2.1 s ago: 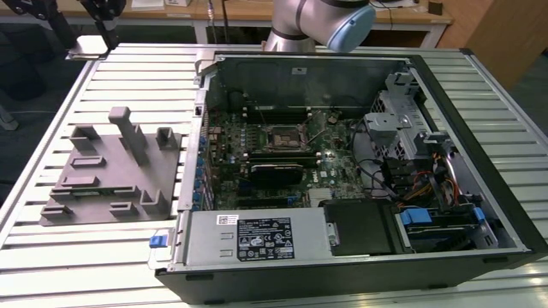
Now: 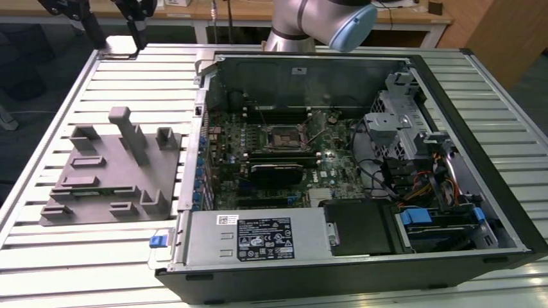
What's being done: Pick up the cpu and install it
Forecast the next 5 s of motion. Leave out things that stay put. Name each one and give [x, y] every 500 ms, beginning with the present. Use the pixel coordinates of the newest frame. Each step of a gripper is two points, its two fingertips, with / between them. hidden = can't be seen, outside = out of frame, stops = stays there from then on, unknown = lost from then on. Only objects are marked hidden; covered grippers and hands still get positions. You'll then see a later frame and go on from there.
square silver CPU: [119, 47] [124, 47] [129, 47] [134, 47] [140, 47] [147, 48] [153, 48] [160, 48] [166, 48] [173, 48] [179, 48]
gripper: [144, 56]/[110, 56] [149, 56]/[115, 56] [153, 56]/[119, 56] [158, 56]/[124, 56] [164, 56]/[130, 56] [170, 56]/[136, 56] [176, 56]/[143, 56] [182, 56]/[149, 56] [188, 56]/[155, 56] [194, 56]/[161, 56] [201, 56]/[168, 56]

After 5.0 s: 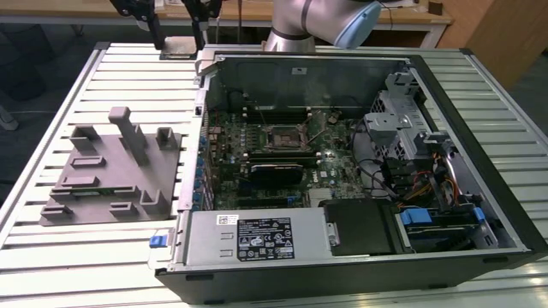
square silver CPU: [179, 48] [192, 48] [206, 49] [223, 50] [242, 50] [258, 53] [271, 55] [282, 57] [284, 61] [287, 64] [288, 66]
gripper: [201, 56]/[168, 56] [213, 56]/[180, 56] [226, 56]/[193, 56] [243, 57]/[211, 57] [259, 59]/[229, 58] [275, 60]/[245, 60] [288, 61]/[260, 61] [295, 64]/[268, 64] [297, 67]/[270, 67] [299, 71]/[273, 71] [300, 74]/[274, 74]

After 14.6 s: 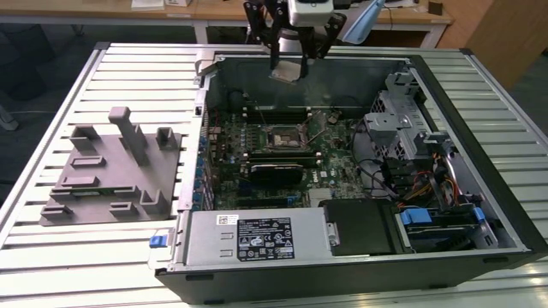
gripper: [301, 81]/[276, 74] [300, 83]/[277, 74] [300, 84]/[278, 74] [300, 85]/[278, 75] [299, 86]/[279, 75] [298, 87]/[280, 75] [298, 88]/[281, 75] [297, 90]/[281, 76] [296, 91]/[282, 77] stops

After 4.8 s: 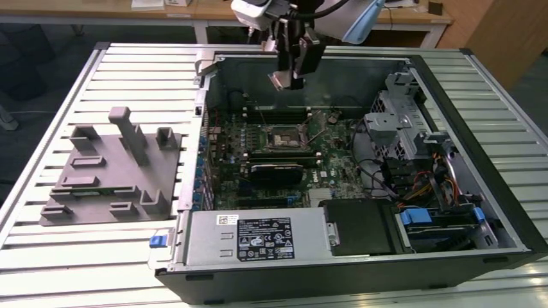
square silver CPU: [286, 80] [286, 82] [287, 84] [287, 87] [290, 90] [291, 92] [291, 93] [291, 95] [292, 97] [292, 99] [291, 102]
gripper: [294, 94]/[284, 78] [293, 96]/[284, 80] [292, 99]/[285, 83] [292, 103]/[287, 87] [295, 104]/[289, 88] [296, 106]/[291, 90] [295, 108]/[291, 92] [294, 109]/[290, 93] [296, 110]/[292, 95] [295, 113]/[292, 97] [294, 115]/[291, 99]

